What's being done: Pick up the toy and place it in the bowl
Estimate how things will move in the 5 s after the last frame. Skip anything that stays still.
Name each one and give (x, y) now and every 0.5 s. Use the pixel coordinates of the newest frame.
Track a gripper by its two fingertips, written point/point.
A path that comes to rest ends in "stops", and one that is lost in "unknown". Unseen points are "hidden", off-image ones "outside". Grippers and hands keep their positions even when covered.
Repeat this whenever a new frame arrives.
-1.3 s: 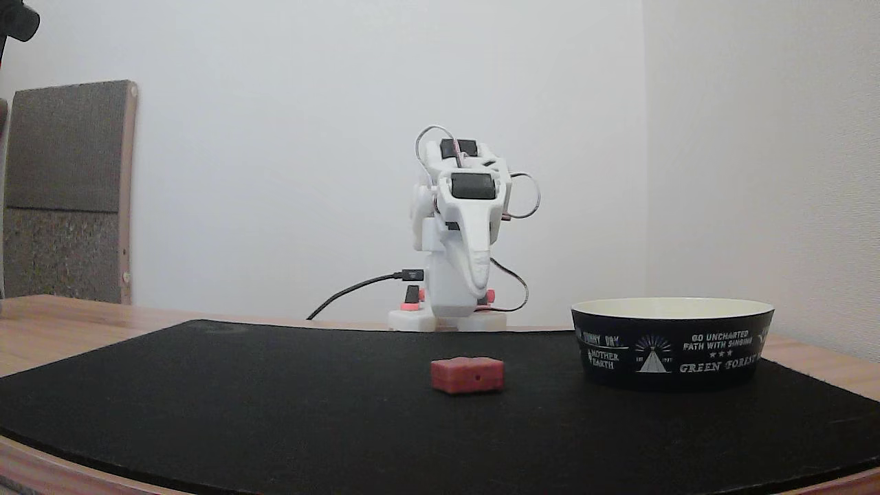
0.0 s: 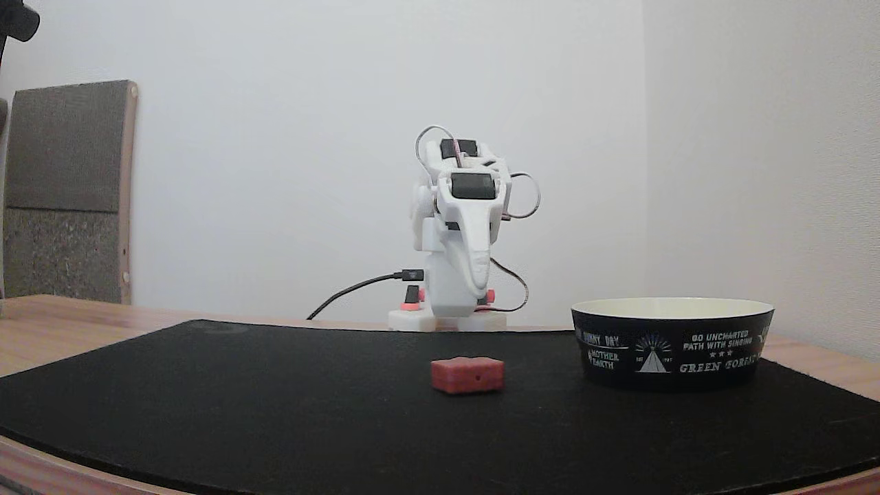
red toy block: (467, 375) (467, 375) (467, 375) (467, 375) (467, 375) (466, 375) (489, 341) (608, 214) hidden hidden hidden
white robot gripper: (481, 286)/(478, 296) (485, 267)/(480, 294) (444, 203)/(448, 278) (445, 301)/(430, 327) (452, 382)/(419, 369) (473, 393)/(436, 375) (496, 357)/(474, 344) (639, 219)/(600, 238) (640, 230)/(585, 279) (475, 242)/(474, 254) (483, 281)/(481, 292)

